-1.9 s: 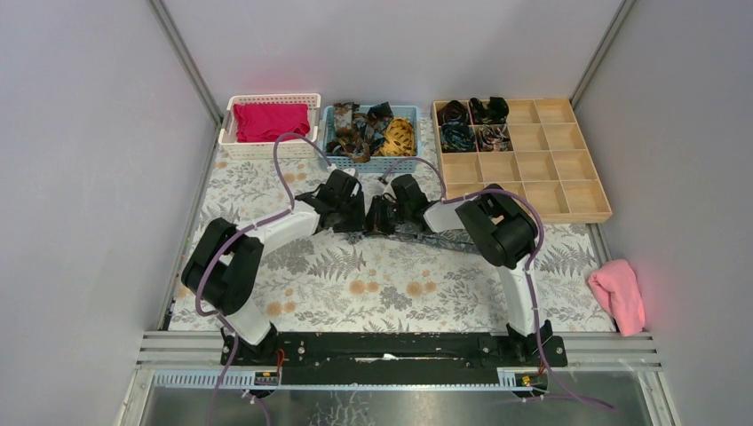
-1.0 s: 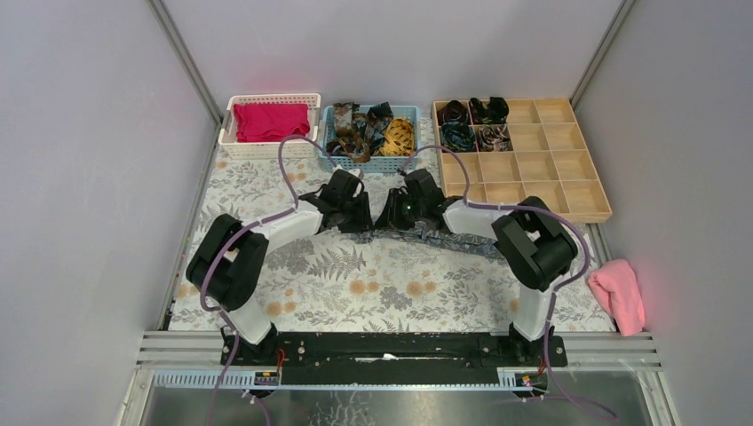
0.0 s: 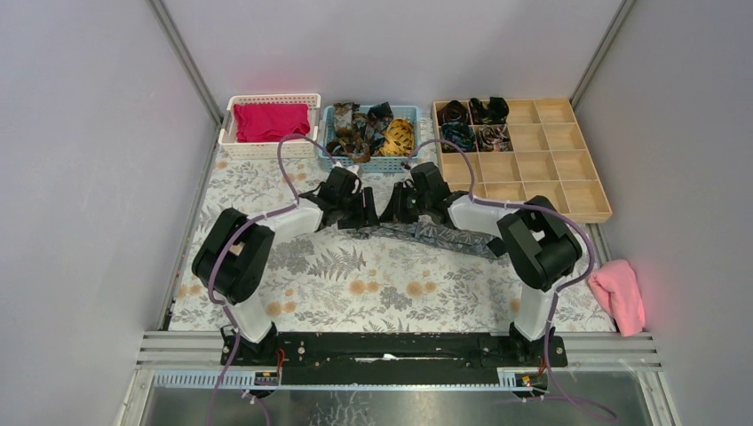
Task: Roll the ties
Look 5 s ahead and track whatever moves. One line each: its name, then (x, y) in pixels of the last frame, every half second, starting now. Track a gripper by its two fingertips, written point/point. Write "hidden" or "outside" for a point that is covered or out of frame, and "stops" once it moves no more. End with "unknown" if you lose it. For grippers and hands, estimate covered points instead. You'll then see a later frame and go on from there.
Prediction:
robot's left gripper: (363, 225)/(381, 223) (371, 229)/(390, 228) (357, 197)/(381, 199) (351, 175)/(374, 192) (359, 207)/(376, 222) (361, 218)/(378, 231) (362, 234)/(380, 250) (352, 211)/(374, 224) (361, 196)/(361, 196) (357, 214)/(357, 214) (363, 219)/(363, 219)
robot's right gripper: (379, 220)/(380, 220) (372, 219)/(373, 219) (376, 221)/(377, 221) (393, 225)/(395, 225) (399, 227)/(404, 227) (400, 229)/(405, 229) (401, 232)/(406, 232) (405, 238)/(405, 238) (381, 266)/(381, 266) (378, 267)/(378, 267) (368, 255)/(368, 255)

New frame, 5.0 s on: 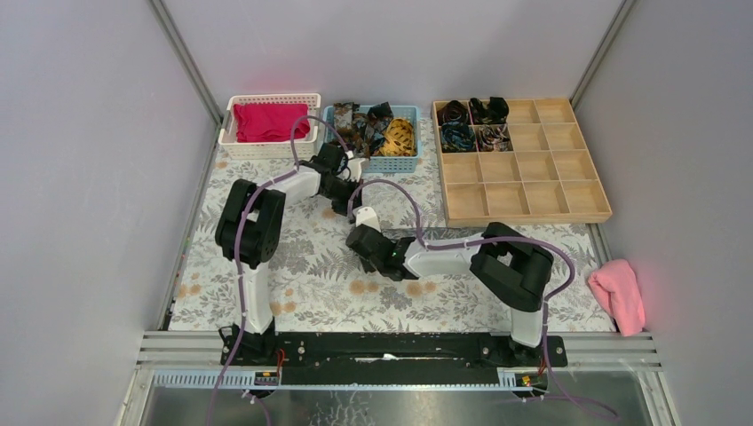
robot's left gripper: (363, 218)/(363, 218) (368, 226)/(368, 226) (366, 224)/(366, 224) (358, 205)/(360, 205) (363, 207)/(363, 207) (368, 220)/(368, 220) (372, 223)/(372, 223) (372, 222)/(372, 222) (369, 219)/(378, 219) (322, 193)/(335, 188) (303, 179)/(314, 174)
robot's right gripper: (367, 256)/(367, 256) (372, 246)/(372, 246) (369, 245)/(369, 245) (365, 248)/(365, 248) (362, 256)/(362, 256) (359, 242)/(359, 242) (364, 241)/(364, 241) (370, 248)/(370, 248) (374, 241)/(380, 239) (351, 232)/(371, 224) (342, 236)/(363, 228)

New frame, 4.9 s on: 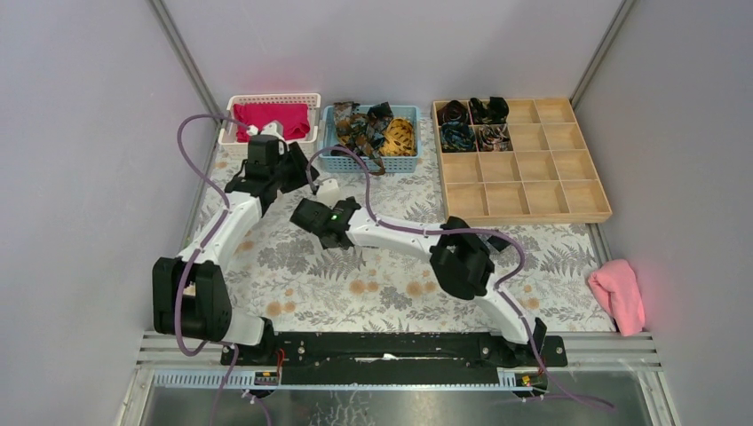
grey patterned tie: (424, 237) (426, 237) (430, 238) (434, 239) (431, 240) (422, 247) (415, 253) stops
robot's left gripper: (304, 177)/(318, 171) (302, 184)/(311, 179) (300, 183)/(307, 179) (301, 182)/(306, 179) (305, 188)/(308, 186) (330, 199)/(340, 197) (351, 220)/(362, 222) (359, 225)/(371, 230) (375, 242)/(391, 253) (383, 248)/(406, 268) (367, 233)/(392, 255)
robot's right gripper: (336, 236)/(358, 228) (353, 241)/(373, 233) (364, 236)/(379, 231) (380, 232)/(388, 230) (370, 244)/(375, 244) (355, 267)/(358, 267) (367, 269)/(369, 270) (377, 272)/(378, 273) (384, 269)/(385, 270) (387, 267)/(388, 268) (380, 265)/(381, 266)

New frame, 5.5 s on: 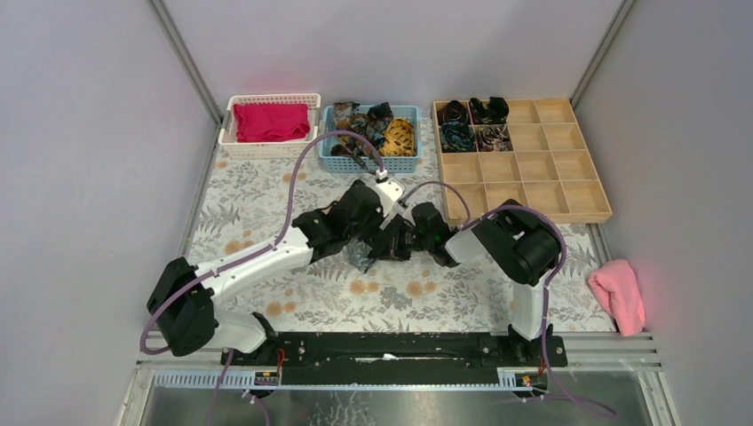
robot's left gripper: (361, 210)/(386, 232) (352, 186)/(374, 207) (347, 207)/(360, 214) (351, 211)/(356, 214) (352, 219)/(354, 220) (358, 222)/(358, 222) (365, 225)/(365, 225) (361, 221)/(361, 221) (350, 210)/(350, 210) stops
robot's right gripper: (370, 255)/(371, 256) (371, 253)/(373, 254) (372, 252)/(380, 253) (379, 261)/(383, 260) (379, 282)/(379, 282) (362, 260)/(362, 260) (371, 246)/(371, 246) (366, 250)/(366, 250) (360, 260)/(360, 260) (352, 258)/(352, 258) (352, 256)/(352, 256)

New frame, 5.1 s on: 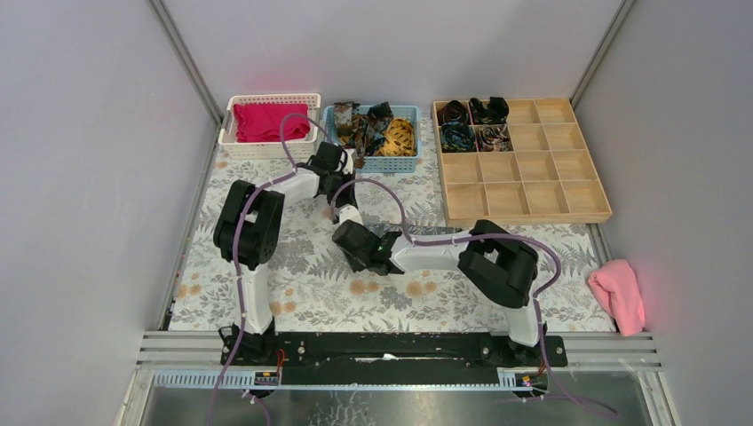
robot's left gripper: (355, 208)/(355, 208) (356, 207)/(356, 207) (356, 208)/(356, 208) (357, 207)/(357, 207) (358, 209)/(358, 209) (359, 214)/(359, 214) (362, 222)/(362, 222) (359, 208)/(359, 208) (387, 222)/(387, 222) (383, 248)/(383, 248) (372, 258)/(372, 258)
robot's right gripper: (354, 258)/(354, 258) (354, 260)/(354, 260) (360, 249)/(360, 249) (365, 256)/(365, 256) (368, 235)/(368, 235) (369, 239)/(369, 239) (385, 255)/(391, 252) (426, 237)/(426, 237) (431, 235)/(431, 235) (412, 236)/(412, 236) (380, 234)/(380, 234)

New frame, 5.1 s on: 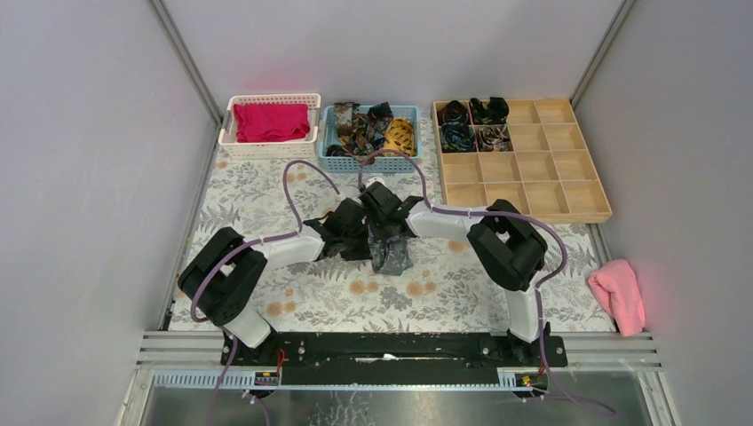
grey patterned tie: (393, 242) (393, 242) (394, 238) (399, 234) (397, 234) (404, 231) (411, 227) stops
robot's left gripper: (372, 257)/(372, 257) (369, 255)/(369, 255) (369, 261)/(369, 261) (370, 264)/(370, 264) (371, 245)/(371, 245) (389, 238)/(389, 238) (388, 238)/(388, 238) (388, 238)/(388, 238) (390, 238)/(390, 238) stops
robot's right gripper: (379, 234)/(379, 234) (398, 228)/(398, 228) (424, 251)/(424, 251) (423, 257)/(423, 257) (407, 248)/(407, 248) (398, 249)/(398, 249) (391, 235)/(391, 235) (396, 220)/(410, 218) (423, 235)/(437, 234) (420, 260)/(433, 260) (414, 261)/(427, 261)

